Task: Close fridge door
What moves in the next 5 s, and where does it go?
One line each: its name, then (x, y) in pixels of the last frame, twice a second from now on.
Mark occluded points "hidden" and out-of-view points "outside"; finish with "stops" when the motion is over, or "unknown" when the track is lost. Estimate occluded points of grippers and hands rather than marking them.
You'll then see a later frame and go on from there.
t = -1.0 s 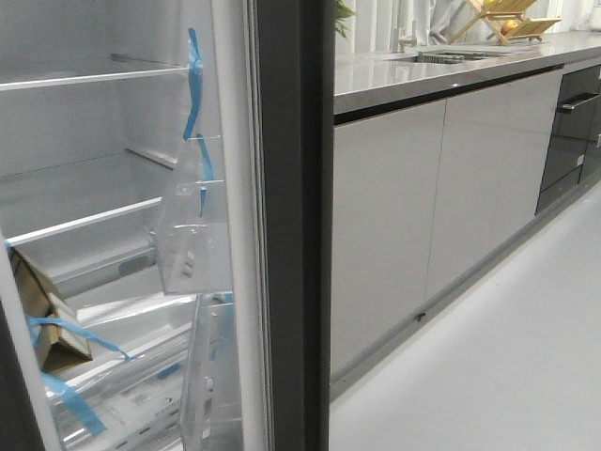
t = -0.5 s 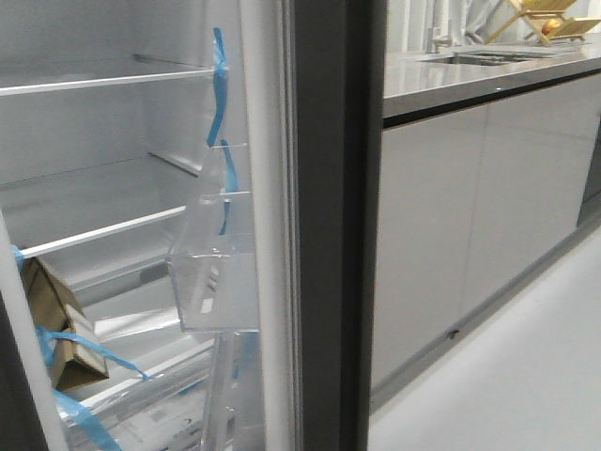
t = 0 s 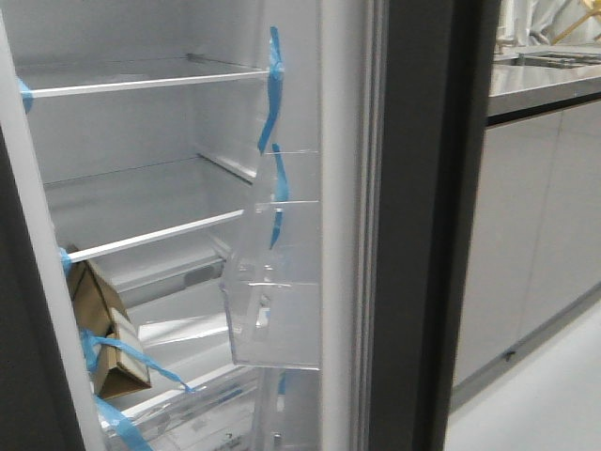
dark gray fridge door: (378, 228) (453, 230) (475, 235) (486, 237) (486, 237) (487, 237) (489, 237) (468, 234) (411, 228) (345, 221) (294, 217)

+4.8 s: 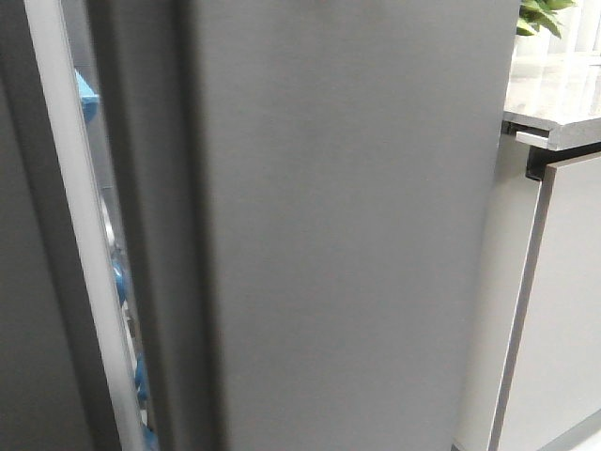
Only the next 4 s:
dark gray fridge door: (305, 217) (276, 217) (265, 217) stops

